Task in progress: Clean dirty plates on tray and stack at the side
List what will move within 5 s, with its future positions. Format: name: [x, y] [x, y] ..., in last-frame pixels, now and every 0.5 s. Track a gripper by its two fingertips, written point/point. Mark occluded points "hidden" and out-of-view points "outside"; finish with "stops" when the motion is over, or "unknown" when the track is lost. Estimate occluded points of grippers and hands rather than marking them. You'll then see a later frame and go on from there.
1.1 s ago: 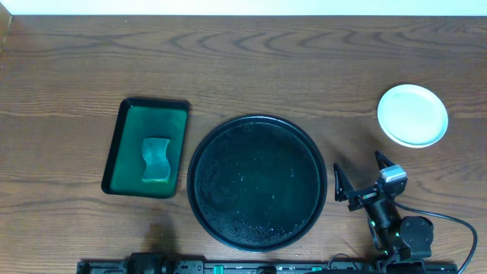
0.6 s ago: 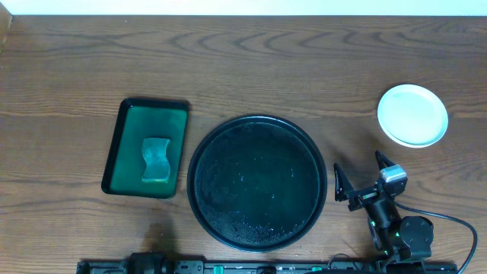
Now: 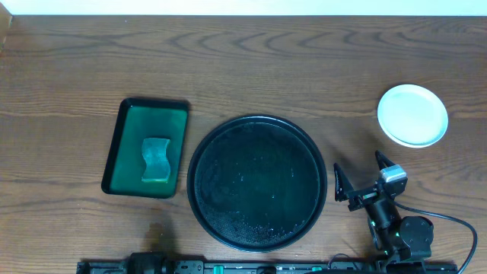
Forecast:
robot's left gripper: [91, 262]/[141, 262] [79, 250]/[133, 249] [50, 176]/[117, 180] [123, 134]/[172, 149] [138, 145]/[183, 160] [145, 146]/[187, 161] [159, 144]/[195, 158] [151, 153]/[182, 154] stops

